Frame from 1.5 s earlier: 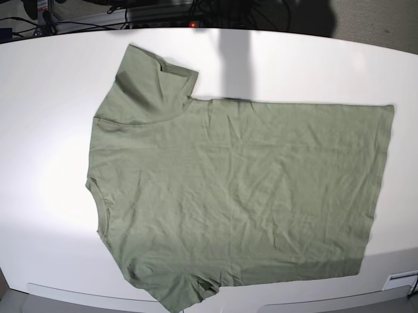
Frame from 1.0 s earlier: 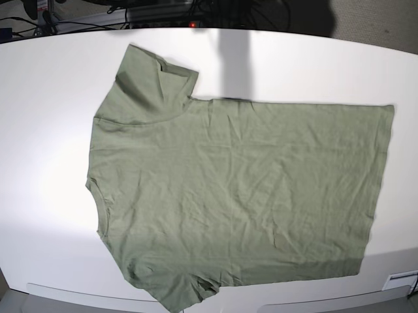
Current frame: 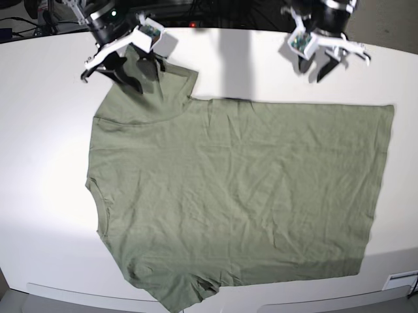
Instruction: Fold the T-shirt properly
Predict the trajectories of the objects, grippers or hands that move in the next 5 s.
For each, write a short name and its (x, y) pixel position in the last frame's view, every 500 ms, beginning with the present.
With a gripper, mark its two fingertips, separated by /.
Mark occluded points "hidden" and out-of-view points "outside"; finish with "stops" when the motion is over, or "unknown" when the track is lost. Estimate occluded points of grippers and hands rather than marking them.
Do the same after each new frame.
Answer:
robot's left gripper: (310, 78)/(297, 69) (339, 104)/(324, 83) (381, 110)/(372, 89) (378, 109)/(370, 88) (380, 110)/(373, 87) (387, 103)/(382, 80) (389, 119)/(382, 96) (375, 115)/(366, 94) (360, 100)/(360, 100) (366, 107)/(363, 102) (378, 116)/(374, 107)
robot's right gripper: (154, 74)/(142, 88) (136, 72)/(124, 85) (160, 50)/(149, 67) (216, 31)/(195, 58) (219, 30)/(198, 58) (227, 34)/(204, 61) stops

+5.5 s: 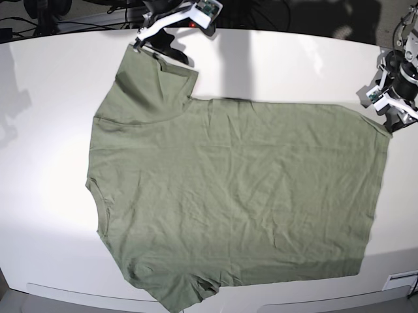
robot's left gripper: (386, 126)/(377, 109) (389, 130)/(379, 114) (384, 123)/(382, 121) stops
robot's right gripper: (228, 37)/(205, 64) (228, 37)/(205, 64) (228, 37)/(205, 64) (221, 35)/(198, 62) (216, 38)/(194, 64) (174, 48)/(153, 73) (156, 41)/(136, 64) (126, 38)/(112, 63) (121, 32)/(113, 59) (145, 33)/(134, 60) (140, 46)/(128, 71)

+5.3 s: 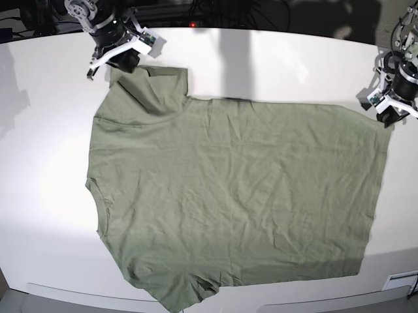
olive green T-shirt: (225, 185) (224, 186) (225, 188) (225, 193) (226, 203) (228, 215) (228, 217) (228, 218) stops
robot's left gripper: (382, 122)/(381, 121) (382, 122)/(381, 121) (382, 127)/(382, 126) (382, 138)/(381, 137) (360, 167)/(359, 166) (362, 190)/(361, 190) (351, 206)/(350, 206) (354, 190)/(353, 190) (356, 192)/(355, 192) (364, 195)/(363, 194) (361, 202)/(360, 202)
robot's right gripper: (132, 49)/(130, 54) (126, 58)/(125, 58) (129, 100)/(128, 101) (135, 153)/(134, 153) (135, 191)/(135, 191) (133, 217)/(132, 218) (138, 239)/(137, 239) (150, 239)/(149, 240) (132, 235)/(132, 236) (110, 234)/(109, 235) (121, 233)/(120, 233)

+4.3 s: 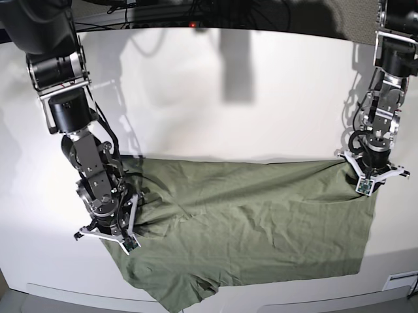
robot's left gripper: (360, 193)/(360, 193) (363, 198)/(362, 198) (360, 220)/(359, 220) (359, 210)/(359, 210) (358, 216)/(353, 213) (367, 221)/(354, 214) (377, 220)/(362, 220) (355, 203)/(341, 201) (349, 195)/(335, 194) (346, 176)/(333, 175) (341, 172)/(328, 170)
robot's right gripper: (121, 233)/(121, 234) (115, 233)/(115, 234) (129, 233)/(128, 234) (134, 235)/(115, 250) (134, 232)/(113, 245) (134, 232)/(113, 245) (143, 232)/(120, 241) (142, 215)/(119, 219) (146, 190)/(125, 195) (148, 184)/(127, 189) (149, 170)/(127, 176)

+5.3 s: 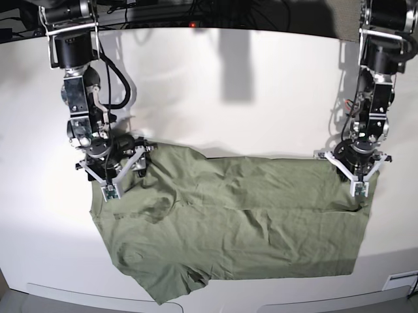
olive green T-shirt: (225, 214) (222, 204) (218, 190) (217, 181) (217, 181) (217, 181) (217, 181) (217, 181) (219, 175) (213, 153) (210, 139)
robot's left gripper: (336, 167)/(329, 166) (335, 153)/(328, 151) (333, 135)/(326, 133) (323, 101)/(317, 98) (345, 120)/(338, 117) (352, 140)/(324, 129) (341, 172)/(316, 160) (335, 152)/(313, 145) (335, 129)/(313, 122) (331, 105)/(309, 97) (321, 68)/(297, 58)
robot's right gripper: (146, 167)/(124, 175) (148, 146)/(126, 155) (141, 115)/(119, 126) (138, 104)/(117, 116) (140, 106)/(119, 119) (140, 106)/(119, 119) (141, 106)/(119, 119) (140, 105)/(119, 118) (141, 100)/(120, 114) (125, 79)/(107, 96) (111, 78)/(94, 96)

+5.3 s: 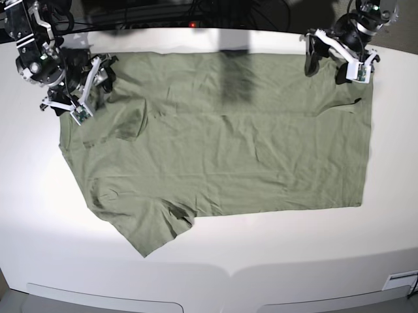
olive green T-shirt: (210, 136) (208, 130) (206, 124) (206, 124) (207, 124) (207, 125) (204, 124) (201, 123) (200, 120) (201, 117) (202, 114)
robot's left gripper: (319, 65)/(295, 55) (319, 65)/(295, 54) (319, 56)/(294, 45) (320, 58)/(295, 45) (321, 58)/(296, 44) (321, 60)/(296, 46) (322, 63)/(297, 49) (322, 63)/(298, 49) (322, 63)/(298, 49) (324, 58)/(299, 42) (326, 65)/(301, 49)
robot's right gripper: (111, 74)/(94, 92) (112, 62)/(94, 80) (115, 52)/(97, 70) (112, 54)/(94, 73) (112, 55)/(94, 73) (121, 70)/(102, 87) (122, 65)/(103, 83) (98, 60)/(80, 80) (108, 81)/(89, 103) stops

